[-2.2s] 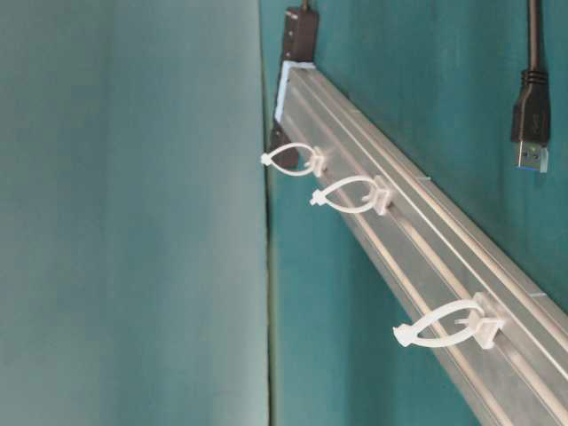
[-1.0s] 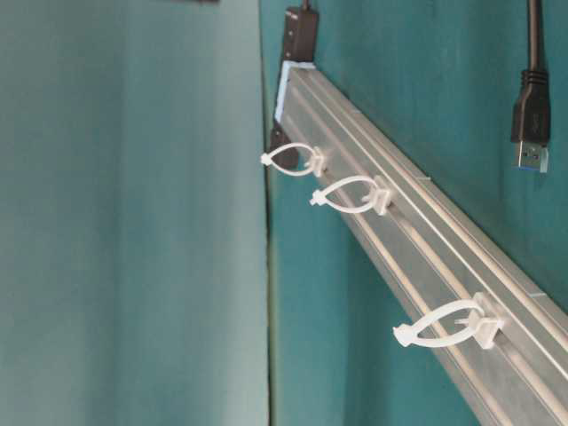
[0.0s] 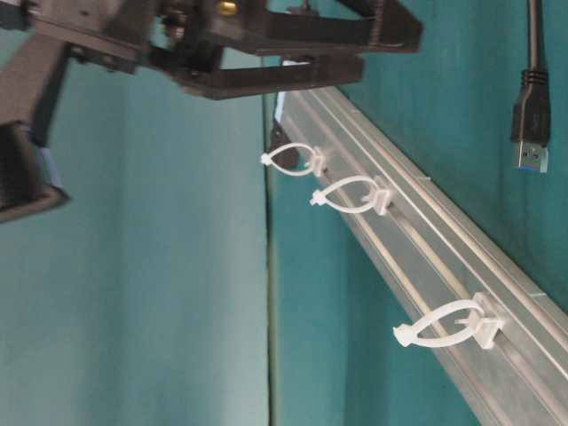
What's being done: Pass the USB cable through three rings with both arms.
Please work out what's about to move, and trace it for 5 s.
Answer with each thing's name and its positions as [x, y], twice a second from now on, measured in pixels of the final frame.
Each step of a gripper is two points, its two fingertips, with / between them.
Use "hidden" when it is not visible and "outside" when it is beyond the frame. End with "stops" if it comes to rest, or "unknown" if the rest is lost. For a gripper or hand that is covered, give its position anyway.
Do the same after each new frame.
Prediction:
black USB cable: [533, 96] [533, 96] [533, 96] [533, 96] [536, 94] [551, 91] [498, 88] [298, 85] [181, 79] [175, 73] [220, 73]
right gripper: [421, 35]/[362, 69] [523, 44]/[449, 79] [566, 20]/[511, 57] [566, 20]/[512, 57] [566, 28]/[531, 50] [566, 32]/[556, 44] [512, 30]/[502, 43] [309, 29]/[302, 42] [190, 32]/[185, 44] [182, 43]/[178, 54] [226, 61]/[221, 71]

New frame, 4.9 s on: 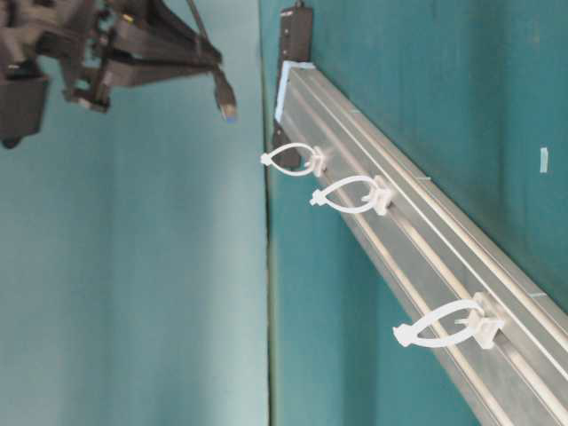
black USB cable: [216, 71] [237, 82] [237, 78] [247, 86] [255, 93] [261, 105] [264, 112] stops
right gripper: [221, 57]/[216, 67] [244, 77]/[240, 85] [250, 80]/[245, 89] [263, 94]/[259, 104] [274, 106]/[270, 116] [283, 125]/[279, 135] [289, 139]/[283, 148] stops
left gripper: outside outside outside outside outside outside outside [114, 277]/[145, 300] [146, 251]/[173, 279] [203, 207]/[222, 242] [260, 162]/[271, 205]

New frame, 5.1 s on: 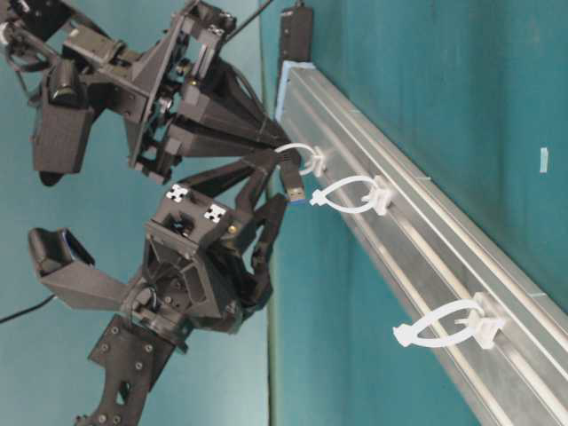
black USB cable: [266, 115] [267, 117] [269, 117] [271, 117] [271, 118] [265, 133] [272, 142] [273, 145] [273, 144] [276, 143] [279, 141]
right gripper: [289, 141]/[283, 152] [290, 142]/[284, 152] [293, 141]/[287, 151] [296, 139]/[287, 151] [297, 140]/[274, 160] [291, 123]/[265, 149] [277, 158]/[243, 182] [304, 169]/[266, 201] [302, 183]/[287, 197] [301, 184]/[293, 193] [303, 181]/[295, 191]
left gripper: [273, 152]/[283, 196] [295, 152]/[301, 195] [305, 160]/[309, 187] [311, 169]/[314, 179] [312, 169]/[315, 180] [312, 205]/[315, 215] [301, 219]/[305, 230] [303, 222]/[307, 233] [301, 220]/[306, 230] [298, 214]/[303, 231] [294, 208]/[301, 232]

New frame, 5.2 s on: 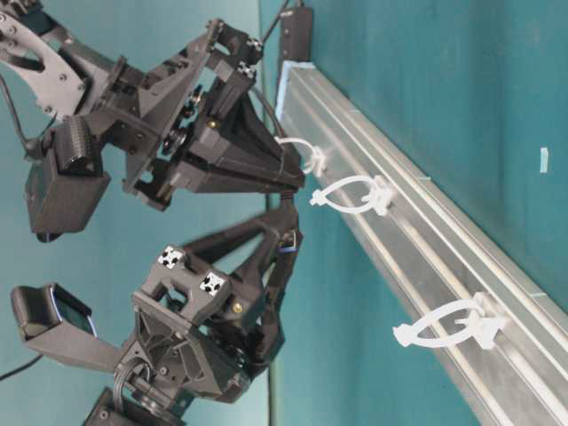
black USB cable: [280, 140] [285, 131] [300, 122] [306, 131] [310, 144] [314, 150] [315, 152] [315, 153] [316, 153] [317, 155] [318, 158]
right gripper: [304, 180]/[296, 190] [311, 160]/[305, 171] [331, 143]/[323, 154] [341, 154]/[333, 165] [350, 169]/[341, 180] [358, 174]/[348, 187] [357, 175]/[347, 188] [357, 177]/[347, 189] [357, 177]/[348, 189] [357, 176]/[347, 189] [357, 172]/[341, 191]
left gripper: [292, 206]/[300, 233] [242, 265]/[262, 295] [166, 380]/[204, 387] [142, 410]/[187, 412] [149, 409]/[193, 411] [202, 371]/[236, 381] [280, 298]/[304, 320] [358, 224]/[371, 260] [362, 206]/[372, 243] [366, 200]/[373, 232] [368, 209]/[373, 231]

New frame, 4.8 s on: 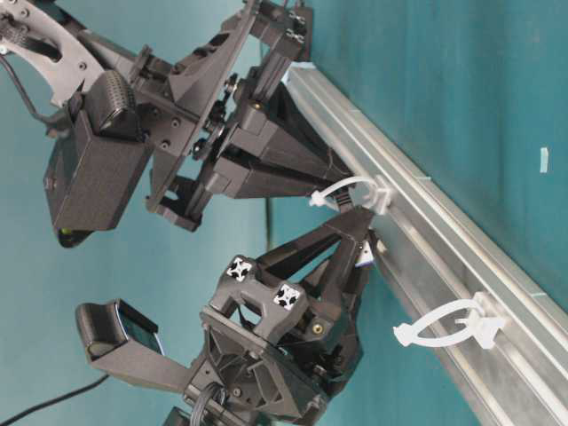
black USB cable: [318, 158] [318, 158] [319, 157] [320, 157] [321, 159] [318, 168] [327, 188] stops
right gripper: [355, 176]/[344, 189] [359, 166]/[335, 195] [364, 157]/[326, 200] [367, 148]/[319, 203] [360, 145]/[314, 198] [340, 147]/[296, 200] [345, 155]/[299, 210] [352, 196]/[305, 242] [350, 221]/[326, 244] [348, 224]/[338, 235] [350, 221]/[340, 232]
left gripper: [368, 209]/[374, 232] [367, 209]/[372, 231] [366, 209]/[371, 230] [367, 207]/[373, 227] [372, 209]/[378, 225] [349, 235]/[355, 251] [339, 270]/[347, 285] [335, 271]/[345, 286] [335, 271]/[345, 286] [325, 273]/[346, 297] [307, 276]/[346, 315]

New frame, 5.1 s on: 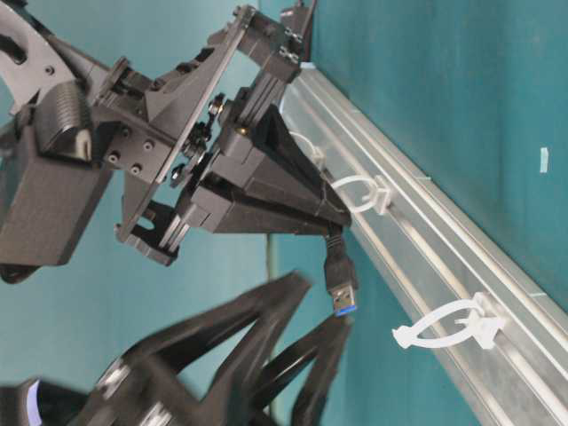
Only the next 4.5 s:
black USB cable: [327, 184] [335, 185] [351, 191] [359, 207] [369, 233] [375, 247] stops
right gripper: [351, 220]/[340, 232] [367, 219]/[356, 230] [397, 222]/[386, 235] [411, 248]/[400, 259] [429, 281]/[415, 293] [437, 303]/[423, 317] [438, 306]/[424, 320] [437, 307]/[424, 319] [434, 305]/[421, 319] [433, 304]/[421, 319]
left gripper: [304, 277]/[346, 318] outside outside outside outside outside [295, 424]/[342, 424] [401, 385]/[426, 417] [444, 366]/[463, 410] [463, 382]/[470, 400]

